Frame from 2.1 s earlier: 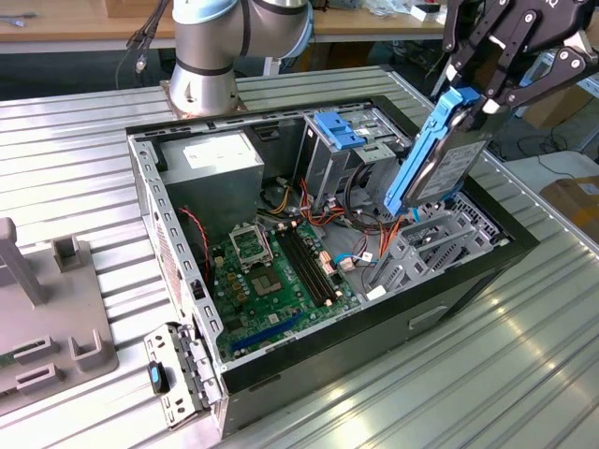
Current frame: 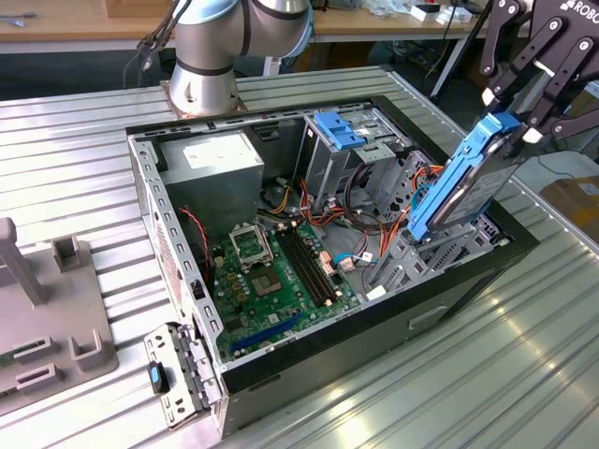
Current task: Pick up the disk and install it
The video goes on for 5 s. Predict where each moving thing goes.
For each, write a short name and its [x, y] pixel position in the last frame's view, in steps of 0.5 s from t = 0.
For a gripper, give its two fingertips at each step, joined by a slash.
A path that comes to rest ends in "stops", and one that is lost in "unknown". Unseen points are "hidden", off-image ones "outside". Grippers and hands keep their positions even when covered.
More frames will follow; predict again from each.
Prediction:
black Robotiq gripper: [490, 134]/[510, 155] [490, 138]/[510, 159] [490, 142]/[510, 163] [489, 142]/[508, 163] [487, 141]/[506, 162] [484, 144]/[503, 164] [482, 144]/[500, 165] [479, 146]/[497, 167] [476, 147]/[495, 167] stops

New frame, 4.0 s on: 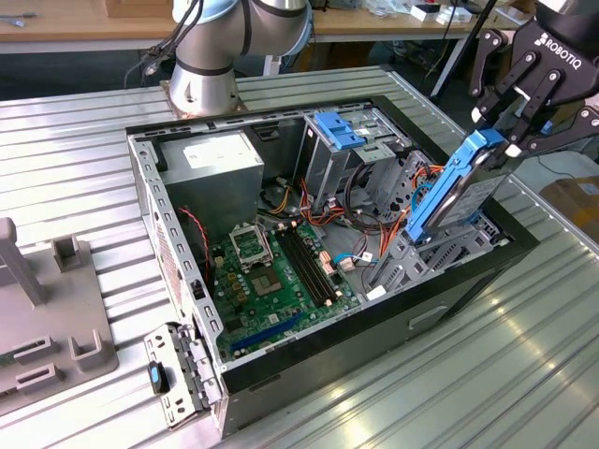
black Robotiq gripper: [476, 147]/[495, 167] [476, 147]/[494, 168] [475, 148]/[493, 169] [474, 149]/[491, 169] [472, 149]/[490, 170] [472, 150]/[490, 171] [472, 151]/[490, 171] [472, 152]/[490, 172] [472, 152]/[490, 173] stops

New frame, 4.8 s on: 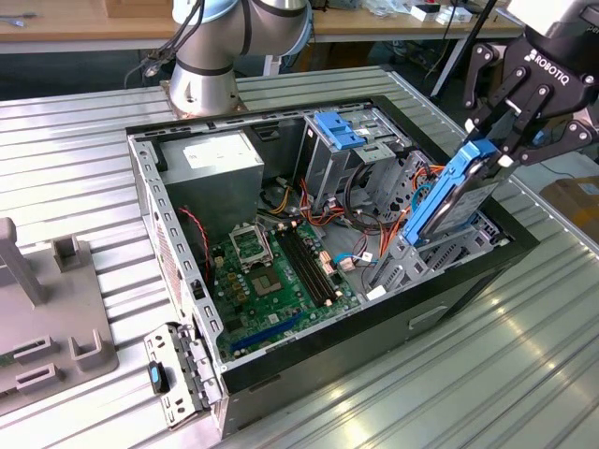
hard disk in blue caddy: [467, 190] [465, 193] [463, 196] [459, 201] [455, 206] [451, 210] stops
black Robotiq gripper: [470, 154]/[488, 175] [467, 158]/[485, 178] [464, 162]/[482, 183] [460, 167]/[478, 187] [456, 172]/[473, 192] [452, 178]/[469, 197] stops

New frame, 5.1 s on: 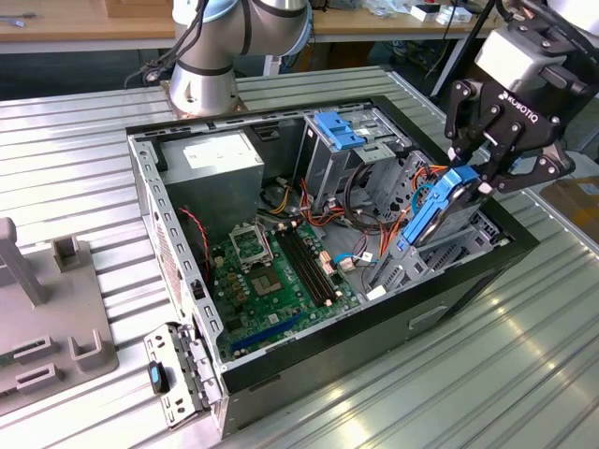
hard disk in blue caddy: [450, 212] [445, 220] [437, 230] [426, 242] [417, 253] stops
black Robotiq gripper: [451, 180]/[468, 199] [445, 187]/[462, 207] [440, 191]/[457, 212] [436, 190]/[455, 213] [433, 189]/[454, 214] [435, 188]/[456, 213] [438, 187]/[458, 212] [441, 186]/[461, 211] [443, 185]/[464, 210] [446, 185]/[467, 209] [448, 184]/[470, 209]

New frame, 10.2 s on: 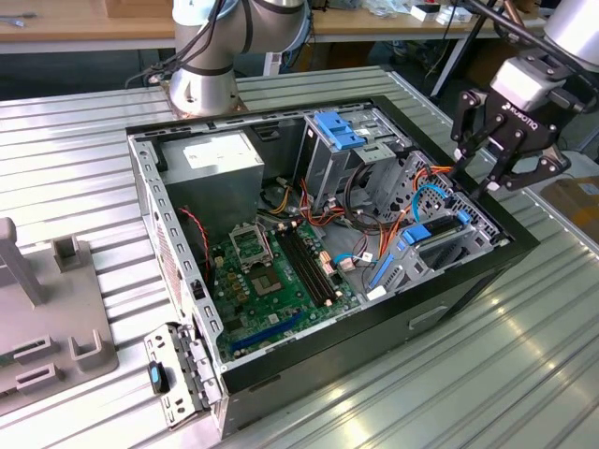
black Robotiq gripper: [450, 176]/[474, 197] [455, 166]/[477, 184] [455, 166]/[477, 184] [455, 166]/[478, 184] [455, 166]/[478, 184] [455, 166]/[479, 184] [455, 166]/[480, 184] [455, 166]/[481, 184] [457, 166]/[483, 183] [459, 167]/[486, 181] [460, 167]/[488, 180]

